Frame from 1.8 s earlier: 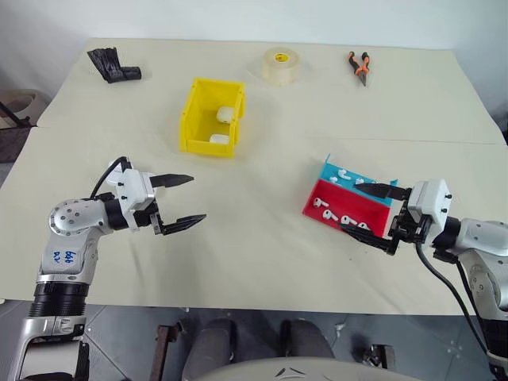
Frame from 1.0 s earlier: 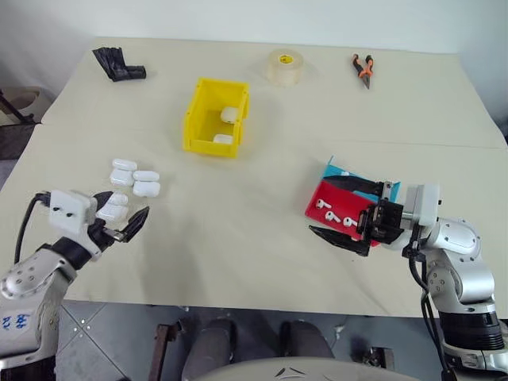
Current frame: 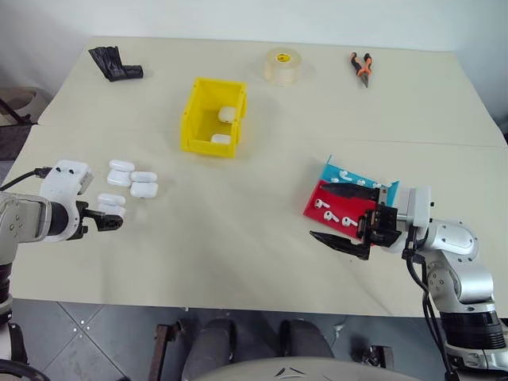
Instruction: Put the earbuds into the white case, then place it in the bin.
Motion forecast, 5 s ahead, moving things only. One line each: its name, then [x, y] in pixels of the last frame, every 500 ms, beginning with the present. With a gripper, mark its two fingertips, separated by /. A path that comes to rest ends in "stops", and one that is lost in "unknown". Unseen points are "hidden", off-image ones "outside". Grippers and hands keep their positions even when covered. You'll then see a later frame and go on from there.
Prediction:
white earbud charging case: [113, 206] [113, 206] [117, 209] [173, 208] [255, 214] [290, 226] [295, 230] stops
left gripper: [106, 214]/[122, 221] [111, 211]/[127, 218] [114, 214]/[133, 220] [170, 204]/[188, 225] [254, 202]/[266, 236] [289, 209]/[298, 248] [295, 213]/[303, 253] stops
right gripper: [319, 187]/[310, 232] [318, 187]/[307, 232] [318, 187]/[306, 232] [334, 186]/[321, 229] [385, 203]/[366, 241] [416, 204]/[394, 237] [387, 192]/[370, 218] [369, 188]/[355, 209] [365, 190]/[355, 206] [361, 194]/[354, 203] [359, 197]/[354, 202]

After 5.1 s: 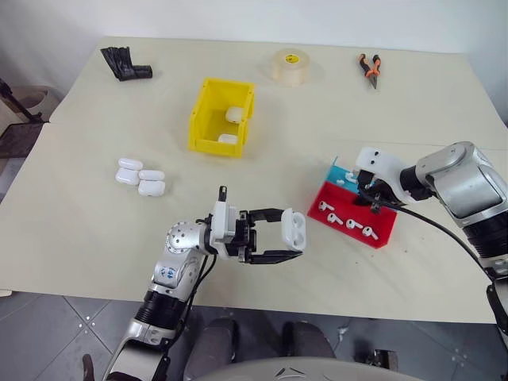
white earbud charging case: [294, 230] [294, 229] [291, 229] [291, 229] [291, 229] [290, 230] [289, 227] [287, 220] [290, 222] [297, 225] [298, 224]
red and blue tray: [356, 205] [368, 214] [374, 221] [374, 221] [374, 221] [374, 221] [374, 221] [371, 219] [375, 221] [370, 219] [367, 217]
white earbud: [370, 233] [391, 238] [398, 246] [398, 246] [398, 246] [398, 246] [398, 246] [395, 244] [398, 247] [394, 243] [392, 241]
left gripper: [294, 214]/[303, 253] [293, 213]/[302, 252] [291, 212]/[301, 252] [291, 212]/[300, 252] [291, 212]/[300, 252] [290, 213]/[300, 253] [289, 211]/[298, 250] [287, 205]/[296, 243] [290, 207]/[299, 246] [296, 210]/[305, 250] [298, 209]/[306, 249]
right gripper: [359, 197]/[354, 202] [367, 202]/[364, 210] [370, 210]/[367, 218] [368, 209]/[366, 223] [364, 207]/[364, 221] [375, 198]/[376, 220] [395, 203]/[389, 241] [418, 229]/[399, 264] [418, 232]/[405, 266] [411, 223]/[398, 257] [405, 220]/[393, 254]

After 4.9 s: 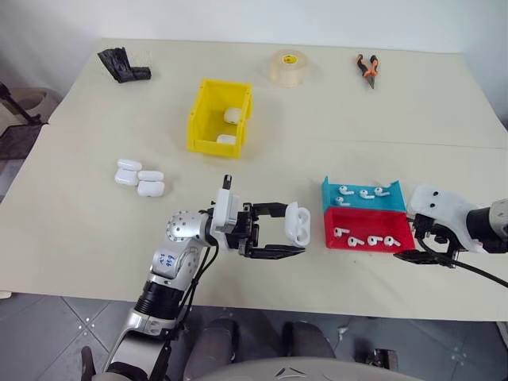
white earbud charging case: [298, 225] [298, 223] [298, 221] [298, 221] [298, 221] [298, 218] [298, 215] [297, 211] [296, 208] [297, 208] [301, 205]
white earbud: [391, 241] [392, 242] [393, 242] [393, 243] [394, 239] [386, 219] [354, 206] [322, 194] [304, 191] [305, 198] [311, 198]
left gripper: [298, 210]/[306, 249] [298, 209]/[306, 248] [298, 208]/[306, 247] [298, 207]/[306, 246] [298, 207]/[306, 246] [298, 204]/[306, 244] [298, 202]/[305, 240] [297, 200]/[304, 236] [296, 198]/[303, 233] [297, 199]/[304, 233] [301, 195]/[309, 231]
right gripper: [406, 219]/[394, 255] [399, 225]/[389, 253] [391, 230]/[385, 251] [389, 236]/[386, 249] [391, 234]/[388, 243] [384, 213]/[379, 223] [353, 199]/[347, 210] [322, 185]/[315, 197] [304, 182]/[298, 194] [311, 174]/[297, 202] [353, 177]/[332, 215]

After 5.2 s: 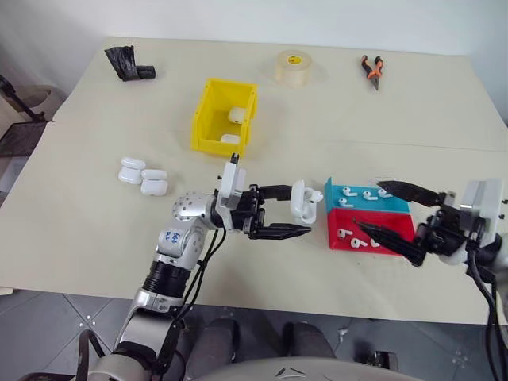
white earbud: [314, 196] [314, 195] [313, 195] [310, 195] [307, 194] [305, 195] [303, 194] stops
right gripper: [377, 183]/[354, 221] [387, 177]/[364, 215] [347, 172]/[339, 194] [325, 186]/[320, 197] [309, 193]/[306, 198] [358, 185]/[349, 205] [404, 171]/[383, 209] [385, 168]/[374, 199] [368, 179]/[367, 206] [365, 187]/[364, 201] [362, 188]/[361, 198]

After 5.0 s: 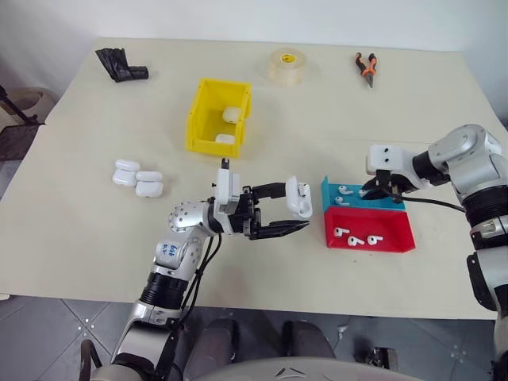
white earbud charging case: [298, 198] [299, 196] [299, 194] [301, 189] [300, 189] [298, 191] [297, 193] [294, 202] [302, 208] [270, 156] [210, 81]
white earbud: [365, 194] [354, 181] [339, 164] [317, 176] [309, 186] [305, 192] [303, 199] [298, 206] hidden hidden hidden
left gripper: [298, 188]/[310, 222] [299, 187]/[310, 220] [299, 185]/[310, 218] [301, 180]/[311, 213] [300, 181]/[311, 213] [298, 181]/[306, 213] [297, 182]/[302, 215] [293, 188]/[297, 220] [301, 194]/[305, 225] [264, 148]/[280, 171] [203, 84]/[225, 90]
right gripper: [362, 188]/[361, 198] [351, 176]/[348, 186] [338, 160]/[333, 170] [317, 171]/[309, 181] [310, 182]/[302, 191] [317, 185]/[309, 198] [331, 187]/[324, 206] [327, 196]/[324, 207] [309, 207]/[307, 210] [360, 171]/[342, 192] [367, 159]/[337, 190]

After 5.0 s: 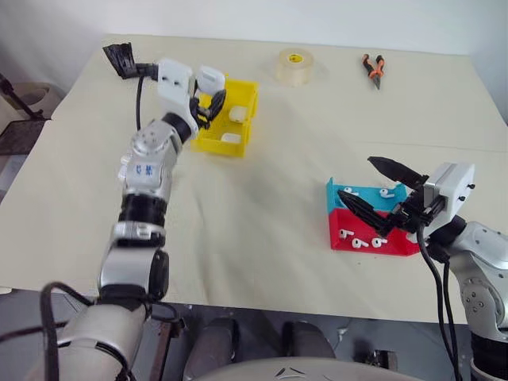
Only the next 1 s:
white earbud charging case: [210, 81] [212, 95] [214, 110]
left gripper: [203, 84]/[225, 90] [208, 127]/[224, 149] [213, 171]/[223, 209]
right gripper: [367, 159]/[337, 190] [369, 167]/[343, 202] [371, 176]/[348, 213]

